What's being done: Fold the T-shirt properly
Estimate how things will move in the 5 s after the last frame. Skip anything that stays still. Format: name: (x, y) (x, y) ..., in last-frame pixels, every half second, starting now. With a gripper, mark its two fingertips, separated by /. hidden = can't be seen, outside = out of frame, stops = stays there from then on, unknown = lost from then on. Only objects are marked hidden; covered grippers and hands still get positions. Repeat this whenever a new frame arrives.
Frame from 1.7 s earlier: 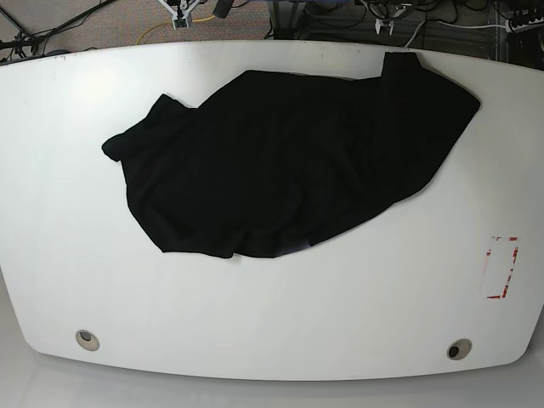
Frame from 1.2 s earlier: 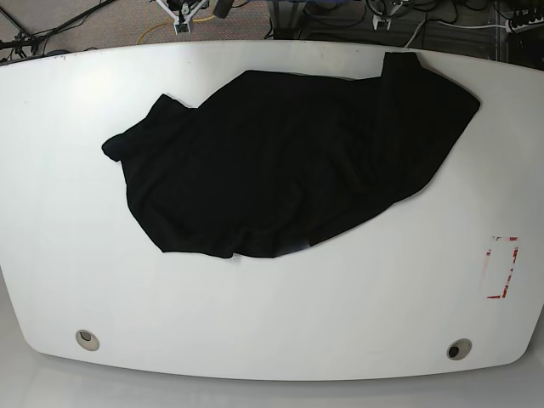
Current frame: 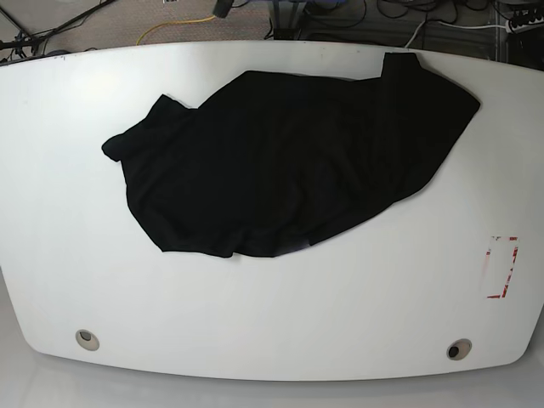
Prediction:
robot's left gripper: outside (429, 1)/outside (452, 26)/(427, 21) (458, 41)/(423, 39) (467, 44)/(432, 46) (466, 56)/(432, 58) (466, 56)/(432, 58) (481, 75)/(443, 80) (491, 108)/(457, 119) stops
robot's right gripper: outside outside (140, 18)/(128, 18) (126, 101)/(113, 101) (125, 187)/(87, 192) (140, 212)/(109, 218) (159, 218)/(131, 222) (152, 221)/(141, 222) (148, 213)/(145, 213) stops

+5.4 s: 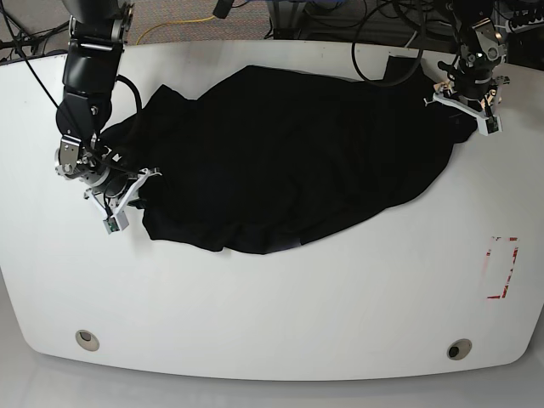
black T-shirt: (283, 154) (288, 160) (289, 169) (320, 235) (314, 337) (306, 241) (314, 168) (313, 166) stops
robot's left gripper: (473, 119)/(456, 124) (461, 136)/(460, 136) (485, 190)/(484, 190) (539, 282)/(538, 282) outside (527, 263)/(526, 263) (495, 177)/(494, 177) (489, 148)/(488, 148) (485, 141)/(484, 140) stops
robot's right gripper: (150, 207)/(148, 207) (151, 203)/(149, 203) (140, 242)/(138, 242) (114, 315)/(112, 315) (78, 381)/(76, 381) (100, 282)/(98, 282) (115, 186)/(114, 187) (123, 164)/(93, 171) (187, 171)/(156, 192) (234, 175)/(208, 204) (237, 177)/(223, 195)

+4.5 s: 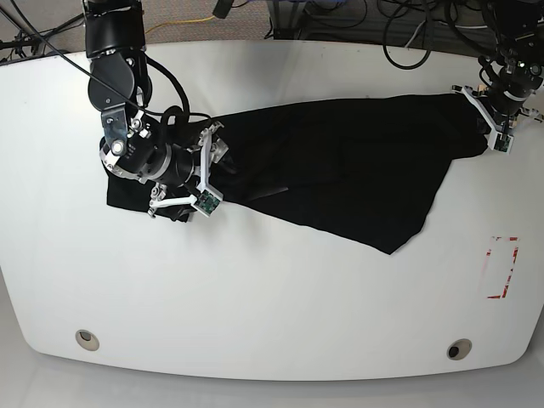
black T-shirt: (311, 164) (310, 164) (309, 165) (284, 160) (271, 190) (284, 249) (310, 323) (315, 357) (290, 294) (266, 221) (270, 193)
robot's left gripper: (485, 140)/(483, 140) (484, 140)/(483, 140) (484, 148)/(483, 148) (467, 156)/(466, 156) (461, 238)/(460, 238) (503, 305)/(502, 305) outside outside (503, 321)/(502, 321) (470, 182)/(469, 181) (466, 119)/(465, 119)
robot's right gripper: (234, 175)/(208, 204) (237, 177)/(223, 195) (206, 185)/(205, 187) (146, 146)/(144, 146) (113, 213)/(112, 213) (114, 299)/(112, 300) (105, 392)/(103, 393) outside (80, 290)/(78, 291) (99, 175)/(98, 175) (115, 121)/(113, 122)

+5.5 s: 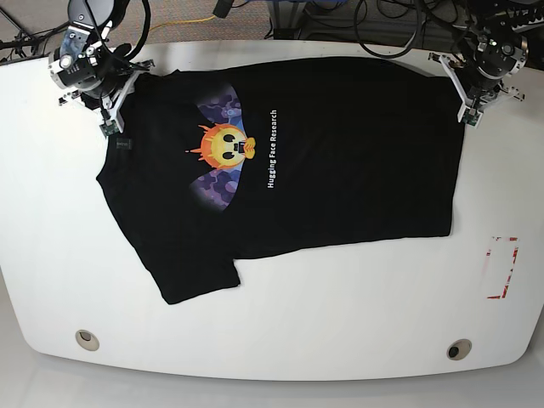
black T-shirt: (275, 165) (274, 164) (274, 161) (277, 160) (277, 160) (277, 160) (278, 160) (278, 160) (282, 156) (288, 153) (296, 213)
robot's left gripper: (466, 108)/(463, 106) (480, 133)/(449, 120) (510, 178)/(478, 173) (512, 197)/(482, 195) (504, 200)/(475, 198) (489, 209)/(461, 209) (478, 226)/(451, 231) (459, 225)/(433, 228) (428, 233)/(427, 233) (446, 248)/(445, 248) (472, 304)/(471, 303)
robot's right gripper: (124, 100)/(118, 102) (104, 116)/(66, 118) (98, 167)/(63, 163) (124, 220)/(94, 212) (127, 239)/(101, 229) (149, 242)/(128, 235) (149, 235)/(147, 235) (154, 236)/(152, 236) (155, 235)/(154, 235) (129, 226)/(127, 226) (110, 281)/(109, 281)

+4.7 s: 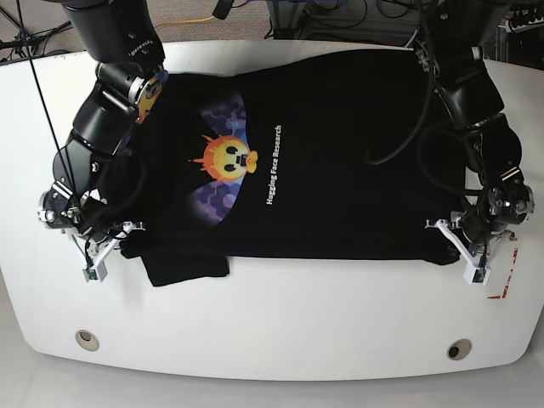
black T-shirt: (293, 164) (298, 245) (303, 361) (294, 309) (285, 256) (286, 231) (288, 206) (287, 191) (284, 185) stops
robot's left gripper: (454, 260)/(453, 260) (489, 334)/(487, 333) outside (533, 385)/(531, 385) (490, 273)/(488, 272) (475, 176)/(473, 176) (472, 148)/(470, 147) (489, 141)/(472, 135) (508, 182)/(479, 176) (491, 174)/(464, 167) (474, 147)/(449, 141)
robot's right gripper: (124, 245)/(122, 245) (107, 320)/(105, 320) outside (62, 393)/(59, 394) (97, 243)/(95, 244) (109, 170)/(107, 171) (124, 146)/(122, 147) (130, 114)/(106, 125) (110, 128)/(74, 135) (119, 124)/(85, 127) (127, 126)/(96, 125)

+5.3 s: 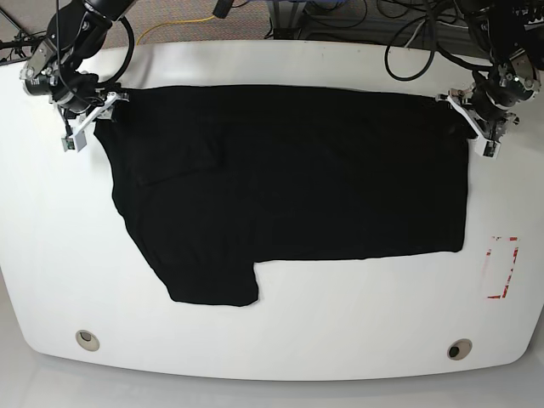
black T-shirt: (283, 180) (284, 161) (285, 147) (285, 146) (286, 146) (286, 146) (286, 146) (286, 146) (286, 146) (284, 151) (280, 161)
robot's left gripper: (469, 142)/(451, 138) (467, 119)/(458, 117) (473, 103)/(454, 96) (481, 143)/(452, 130) (496, 191)/(466, 182) (488, 217)/(459, 213) (486, 219)/(457, 216) (495, 221)/(468, 222) (485, 212)/(460, 217) (458, 218)/(458, 218) (465, 230)/(464, 230)
robot's right gripper: (121, 121)/(101, 120) (112, 109)/(109, 109) (112, 88)/(86, 91) (109, 120)/(72, 124) (128, 185)/(94, 188) (153, 233)/(124, 234) (167, 239)/(141, 239) (181, 239)/(170, 239) (177, 237)/(174, 237) (176, 243)/(175, 244) (157, 256)/(155, 257)

